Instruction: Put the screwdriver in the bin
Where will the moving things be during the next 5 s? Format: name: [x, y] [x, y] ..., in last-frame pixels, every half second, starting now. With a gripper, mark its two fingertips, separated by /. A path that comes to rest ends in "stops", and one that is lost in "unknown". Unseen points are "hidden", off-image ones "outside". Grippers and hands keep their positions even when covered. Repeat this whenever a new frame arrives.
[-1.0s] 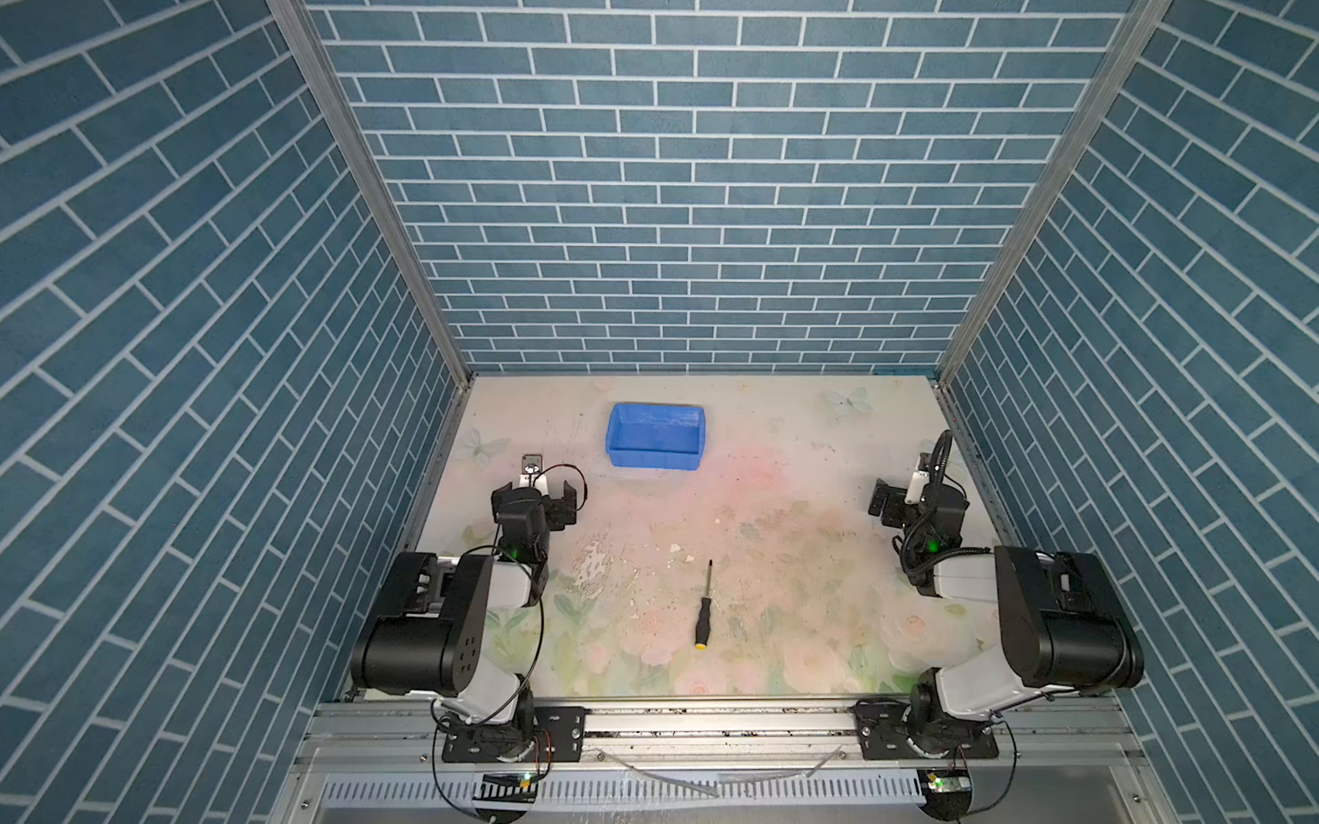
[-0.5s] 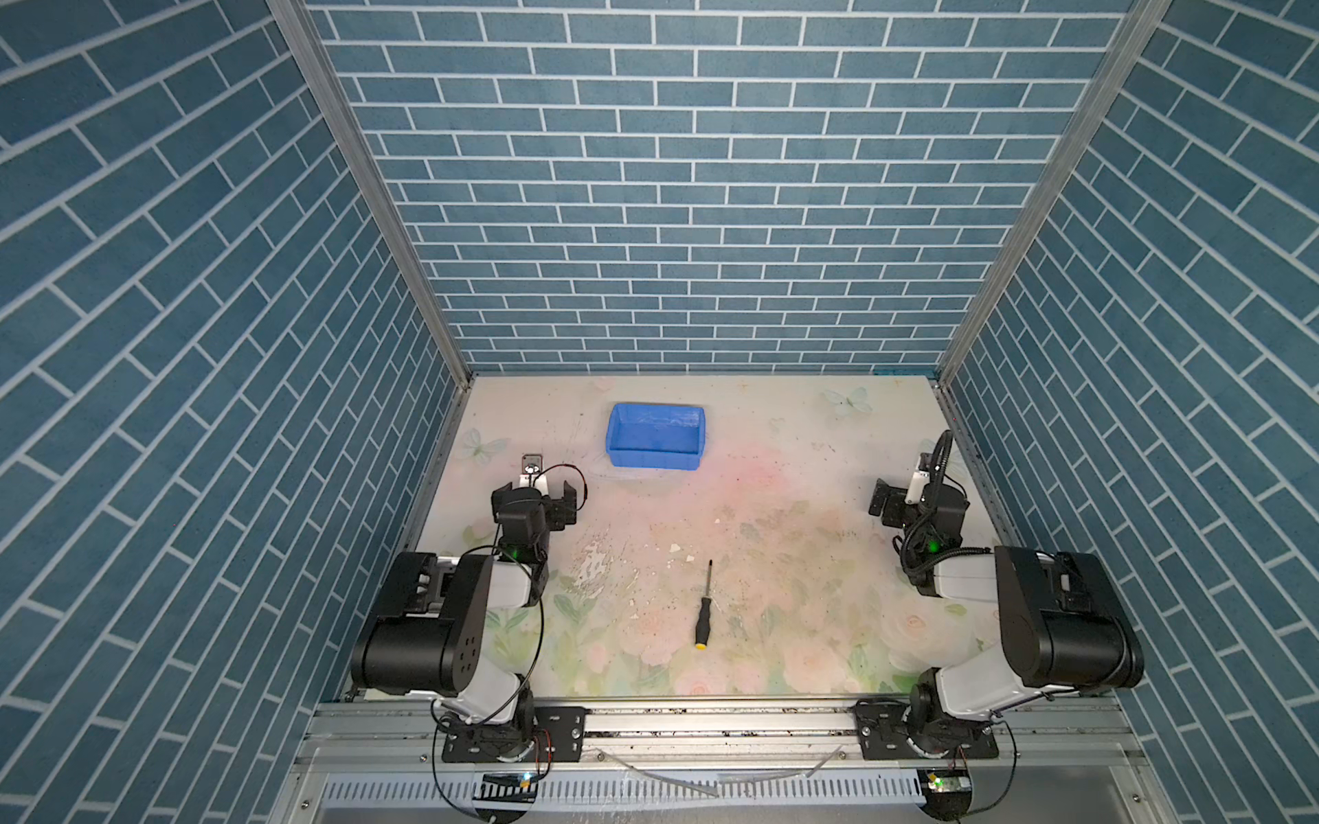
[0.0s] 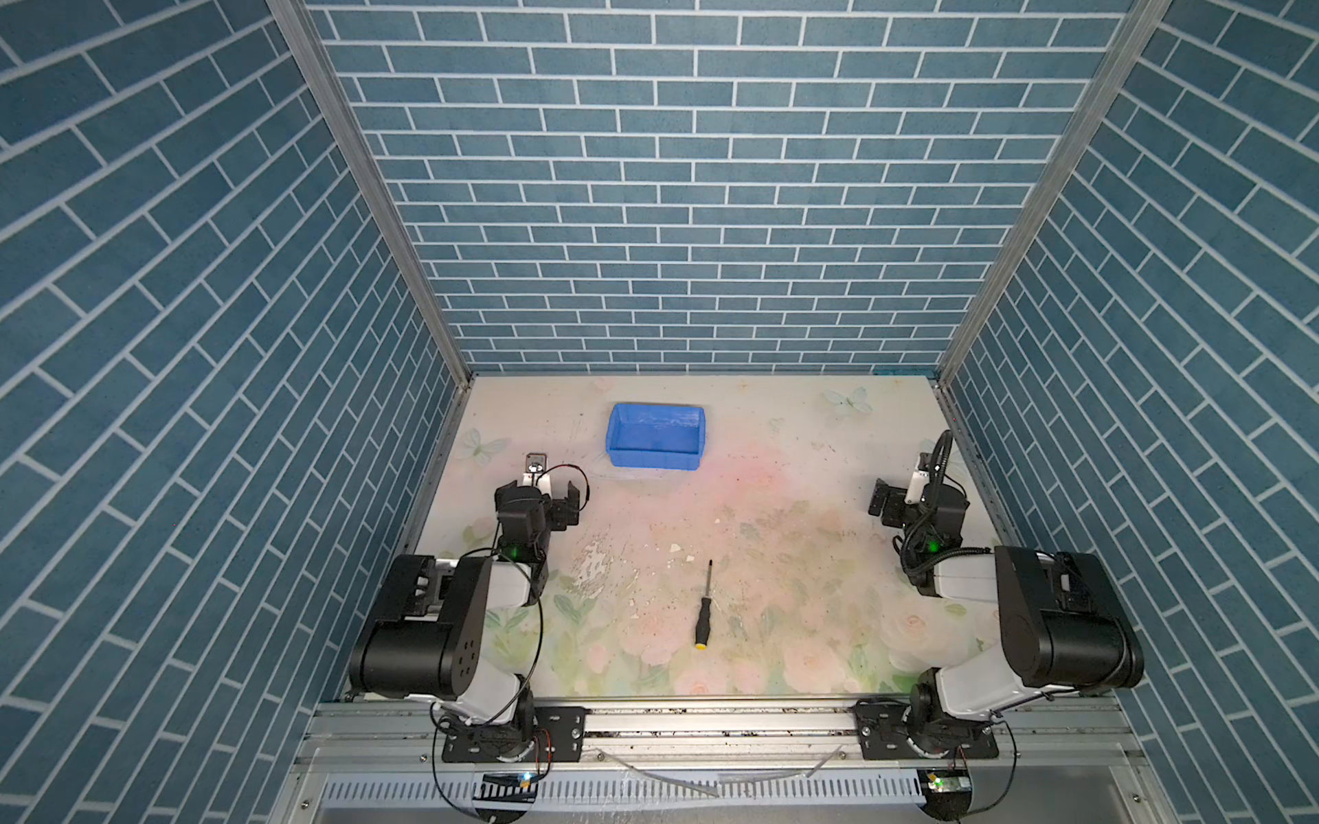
black and yellow screwdriver: [705, 608] [705, 608] [705, 608] [705, 608] [705, 608] [705, 608] [703, 608] [693, 602] [692, 584] [686, 516] [673, 472]
left gripper: [511, 484]/[571, 482] [561, 476]/[617, 479] [627, 505]/[681, 517] [656, 554]/[709, 566] [674, 606]/[728, 614] [668, 620]/[719, 628] [688, 616]/[715, 622] [680, 614]/[697, 618] [679, 599]/[696, 603] [675, 531]/[691, 533] [667, 486]/[680, 485]
right gripper: [876, 482]/[932, 486] [867, 479]/[925, 481] [839, 508]/[890, 500] [828, 556]/[871, 539] [823, 608]/[858, 583] [826, 626]/[861, 599] [826, 624]/[861, 597] [826, 614]/[861, 589] [824, 607]/[860, 582] [807, 568]/[846, 547] [793, 546]/[834, 527]

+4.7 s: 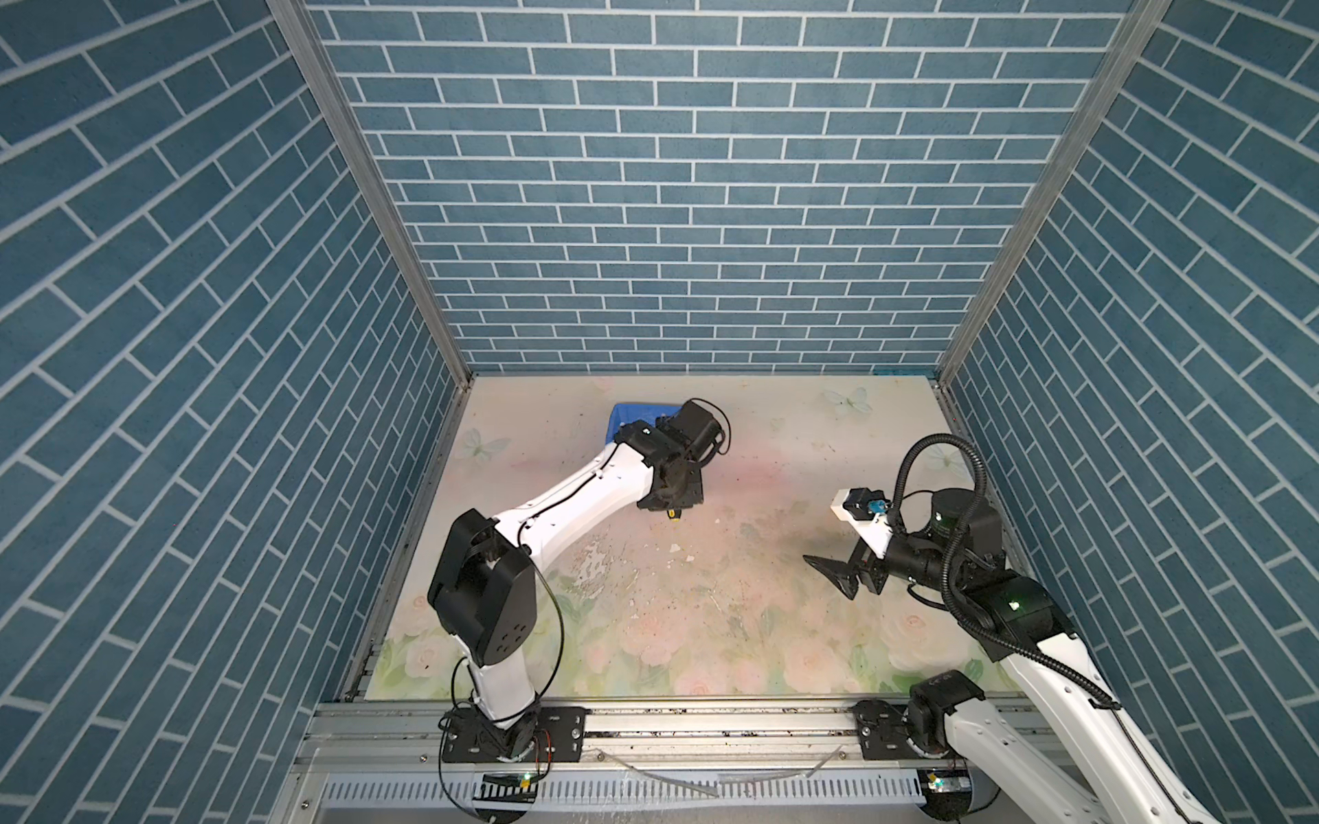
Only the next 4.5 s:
black and yellow screwdriver: [676, 482] [670, 464] [665, 446] [662, 435] stops
left gripper: [666, 496]/[682, 499] [667, 477]/[679, 474] [669, 458]/[676, 449] [670, 448]/[675, 434] [667, 444]/[685, 423] [643, 439]/[684, 423] [574, 453]/[634, 457] [523, 475]/[585, 474] [502, 485]/[563, 483] [504, 483]/[564, 480]
right gripper: [802, 556]/[841, 536] [786, 536]/[827, 519] [770, 517]/[814, 502] [762, 499]/[808, 489] [769, 486]/[816, 481] [783, 476]/[833, 475] [827, 478]/[881, 481] [869, 492]/[926, 497] [878, 494]/[936, 500] [875, 484]/[932, 488]

